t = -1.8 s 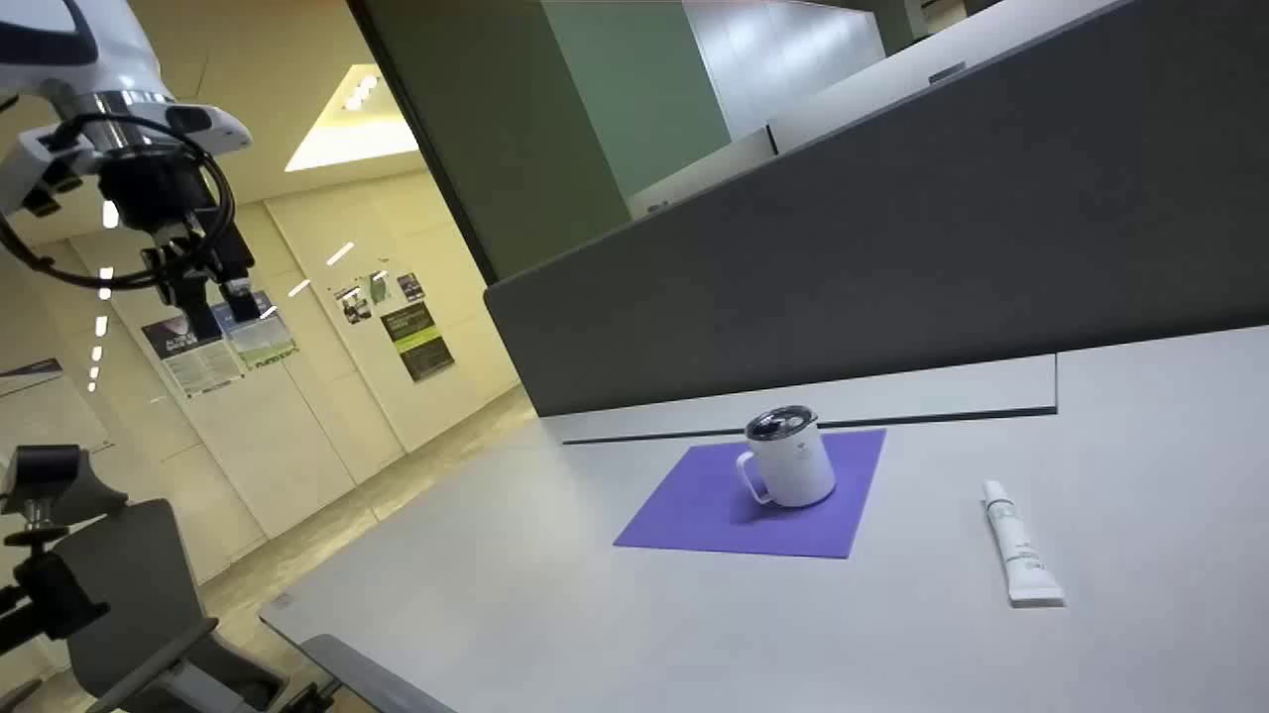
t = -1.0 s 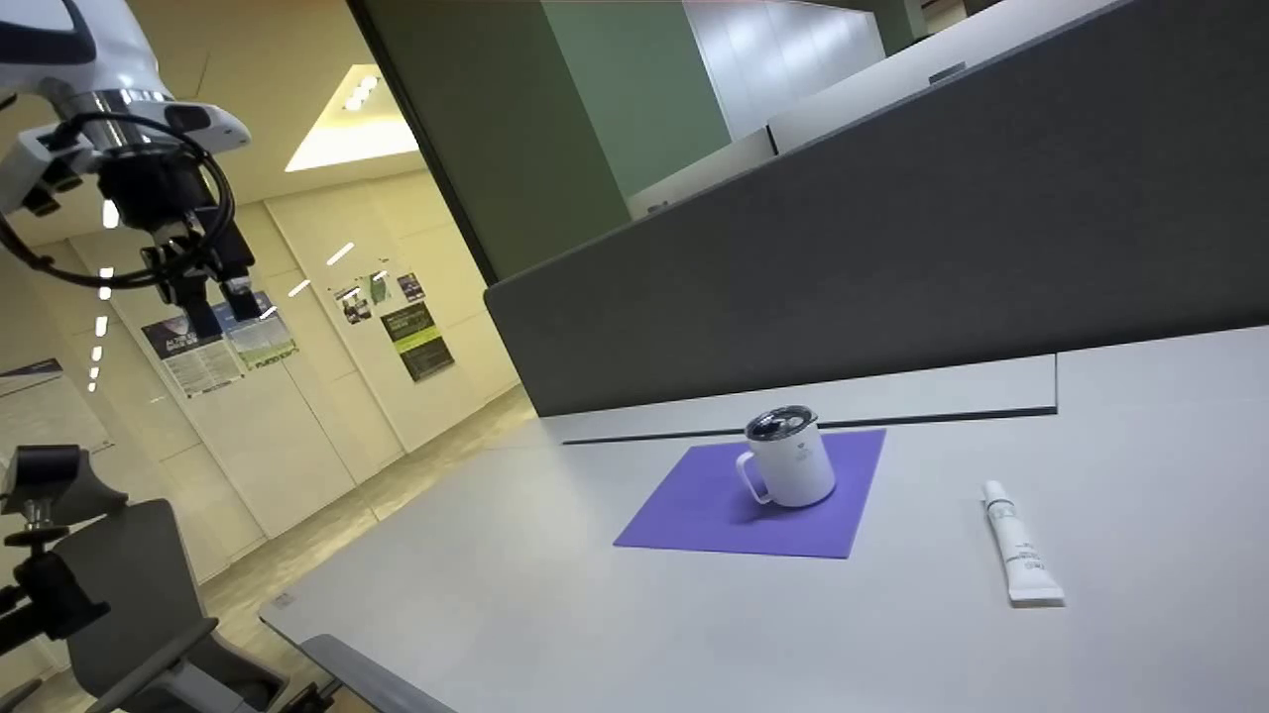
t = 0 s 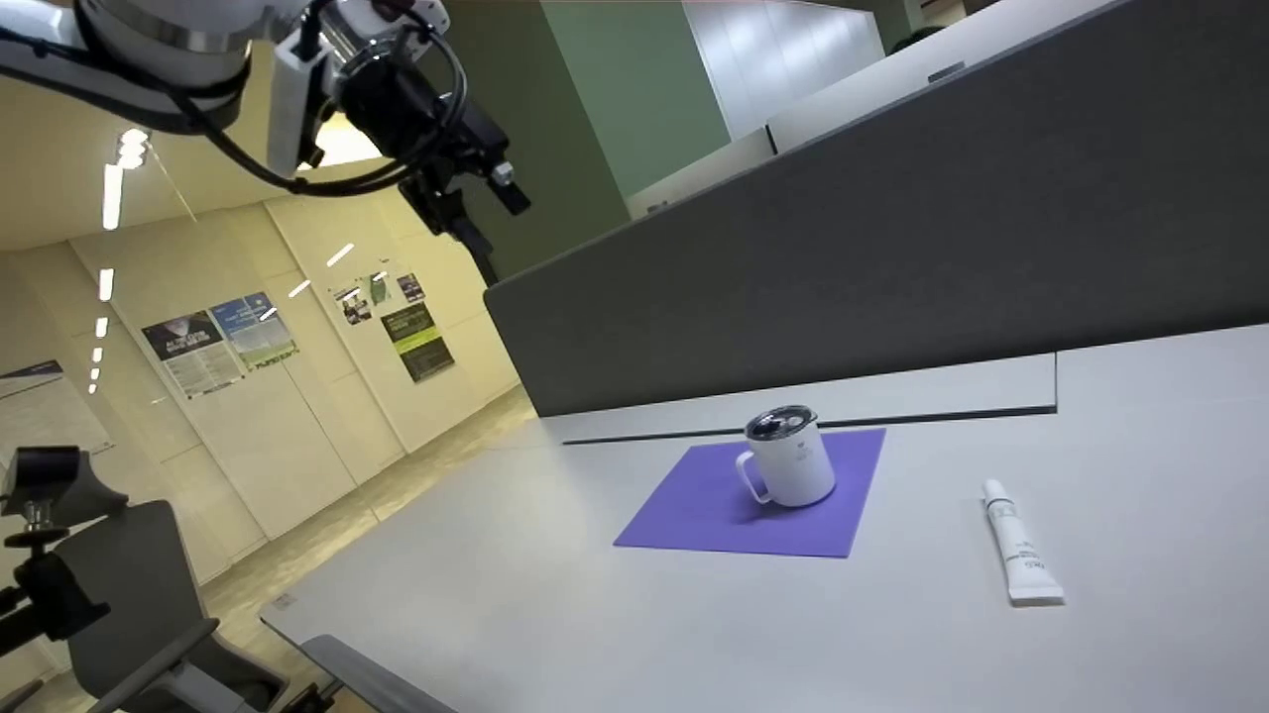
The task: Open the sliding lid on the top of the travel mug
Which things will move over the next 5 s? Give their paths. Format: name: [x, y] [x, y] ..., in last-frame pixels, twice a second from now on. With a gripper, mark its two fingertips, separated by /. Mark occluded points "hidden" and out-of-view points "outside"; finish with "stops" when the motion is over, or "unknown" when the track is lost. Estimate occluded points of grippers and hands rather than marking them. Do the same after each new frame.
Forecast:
gripper: [522, 208]/[487, 251] [550, 212]/[511, 252] [549, 212]/[511, 251] [570, 205]/[530, 244] [668, 239]/[635, 257] [691, 279]/[684, 283] [689, 283]/[689, 283] [690, 285]/[690, 285] [718, 325]/[718, 325] [745, 379]/[744, 379] [754, 407]/[754, 407]

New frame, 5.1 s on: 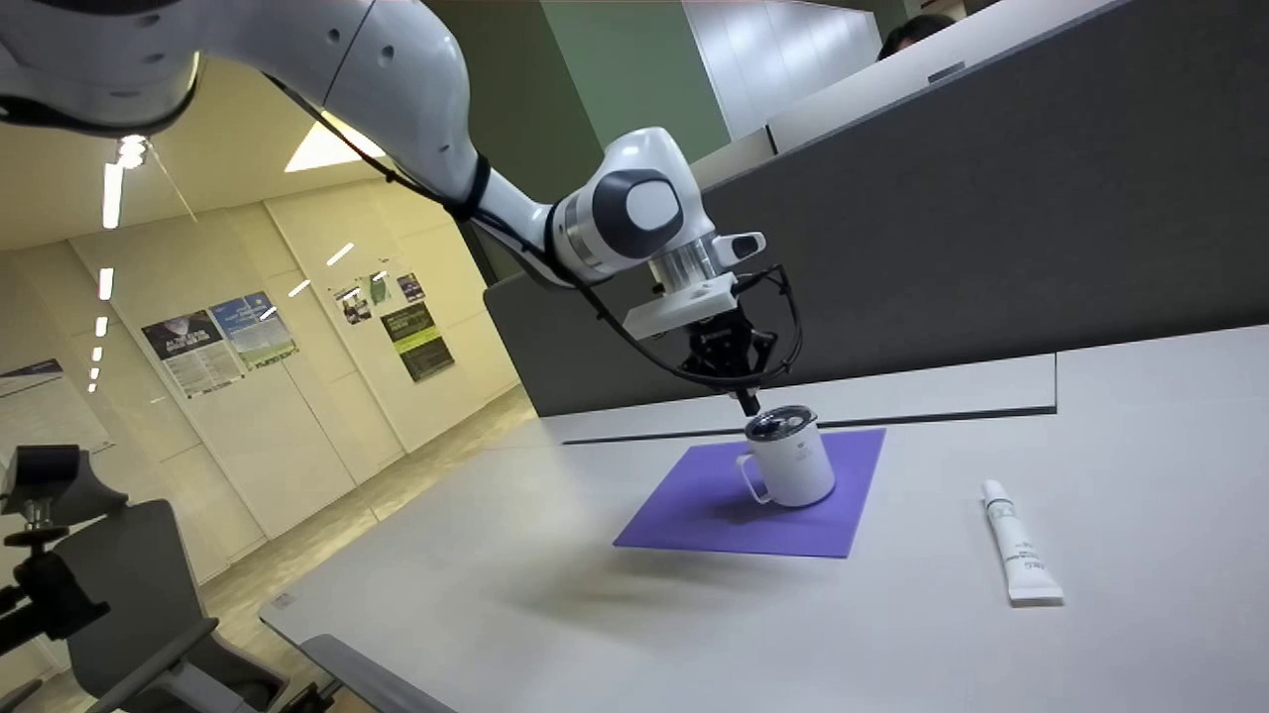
gripper: [756, 412]/[755, 412] [760, 418]/[760, 418] [767, 425]/[767, 425] [769, 426]/[769, 426] [775, 425]/[775, 425] [786, 424]/[786, 425] [776, 400]/[775, 400] [764, 414]/[763, 414] [763, 429]/[763, 429] stops

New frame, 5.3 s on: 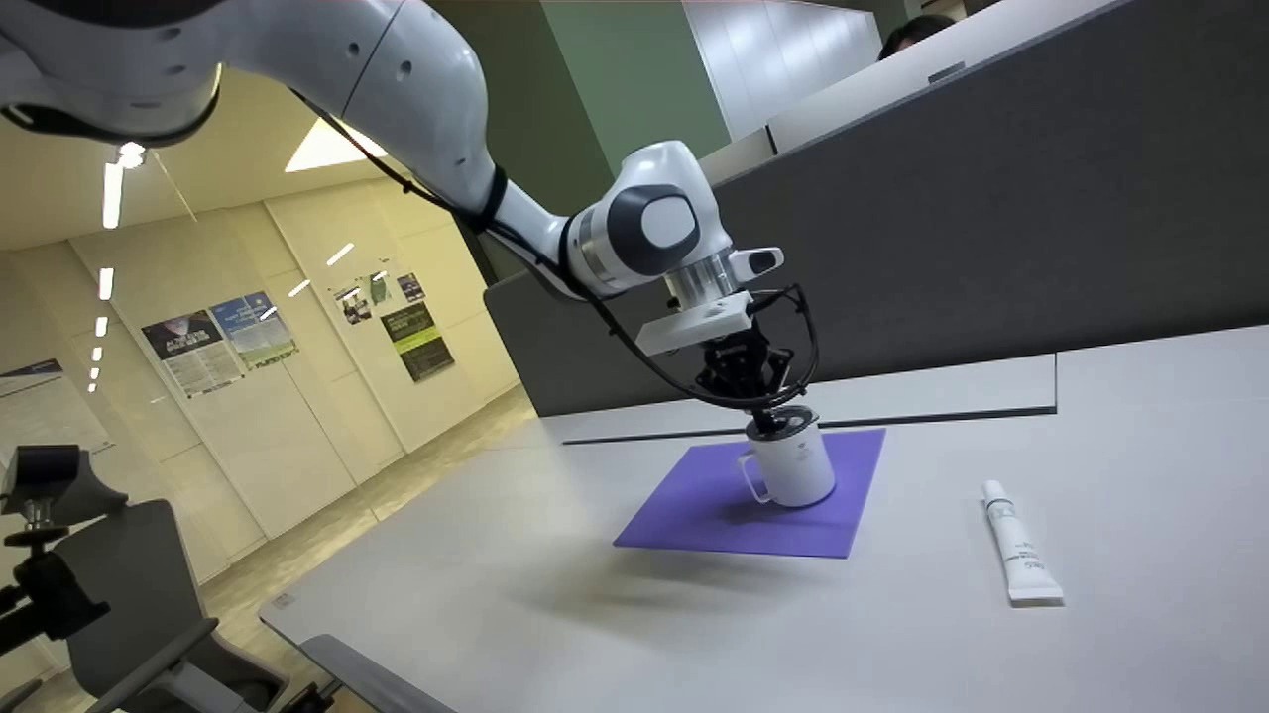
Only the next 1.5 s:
gripper: [770, 428]/[770, 428] [769, 417]/[769, 417] [751, 340]/[747, 341] [768, 303]/[728, 315]

